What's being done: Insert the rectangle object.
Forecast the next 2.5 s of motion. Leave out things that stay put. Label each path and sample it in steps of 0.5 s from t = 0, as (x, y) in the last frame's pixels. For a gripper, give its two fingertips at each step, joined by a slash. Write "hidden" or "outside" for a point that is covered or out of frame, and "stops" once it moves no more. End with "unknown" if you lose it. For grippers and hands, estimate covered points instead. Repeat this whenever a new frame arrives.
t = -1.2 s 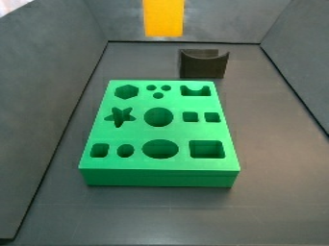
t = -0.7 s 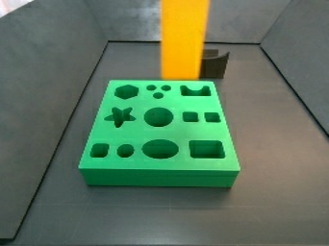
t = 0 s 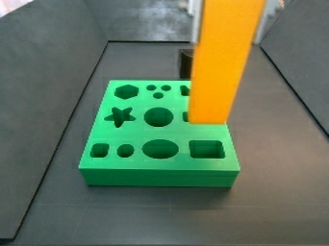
orange rectangular block: (222, 58) (233, 88) (229, 98) (223, 106) (216, 115) (210, 123)
robot gripper: (195, 43)/(257, 44) (210, 78)/(266, 80) (208, 90)/(261, 92) (202, 99)/(253, 101) (196, 109)/(245, 112) (190, 120)/(236, 122)

